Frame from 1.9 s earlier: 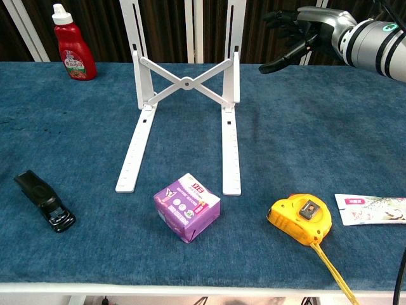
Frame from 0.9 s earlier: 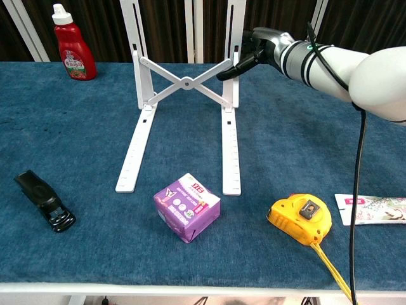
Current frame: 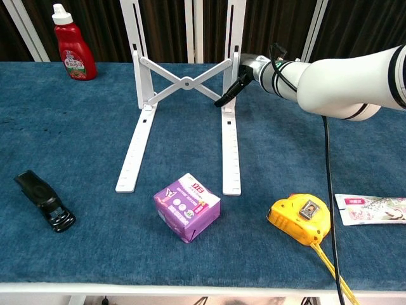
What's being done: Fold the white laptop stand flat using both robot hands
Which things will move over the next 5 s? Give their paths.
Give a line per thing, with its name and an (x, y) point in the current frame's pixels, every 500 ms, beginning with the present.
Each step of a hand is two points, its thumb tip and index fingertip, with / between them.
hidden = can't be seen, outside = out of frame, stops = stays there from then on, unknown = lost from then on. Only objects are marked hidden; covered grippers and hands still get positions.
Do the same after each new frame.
white laptop stand: (185, 95) (182, 95) (182, 95) (182, 95) (182, 95) (182, 95) (182, 95) (182, 95) (182, 95) (174, 95) (176, 132)
left robot hand: outside outside outside outside outside (68, 119)/(99, 76) (141, 121)/(157, 95) (135, 110)/(146, 89) (87, 110)/(103, 79) (6, 130)/(30, 86) (6, 121)/(30, 75)
right robot hand: (215, 104)/(232, 69) (214, 100)/(229, 62) (226, 94)/(232, 62) (226, 90)/(232, 63) (223, 93)/(231, 58) (287, 41)/(313, 3) (318, 35)/(342, 1) (320, 42)/(345, 5) (269, 59)/(282, 18) (210, 71)/(220, 19) (279, 120)/(257, 55)

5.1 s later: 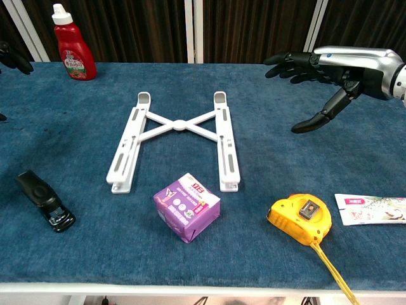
white laptop stand: (177, 140) (178, 141) (178, 141) (179, 141) (183, 140) (188, 140) (191, 140) (192, 140) (191, 140) (192, 140) (194, 137)
left robot hand: (6, 119)/(30, 72) (82, 131)/(117, 77) (122, 136)/(152, 85) (126, 135)/(157, 85) (136, 133)/(167, 85) (155, 133)/(184, 86) (163, 130)/(190, 78) (117, 103)/(135, 40) (69, 88)/(82, 18) (49, 87)/(62, 14) (25, 87)/(41, 12)
right robot hand: (292, 130)/(264, 62) (291, 128)/(249, 79) (273, 154)/(255, 128) (252, 164)/(236, 141) (235, 164)/(218, 141) (225, 159)/(210, 137) (221, 158)/(208, 135) (228, 165)/(179, 137) (228, 171)/(155, 150) (222, 164)/(151, 142) (224, 151)/(157, 114)

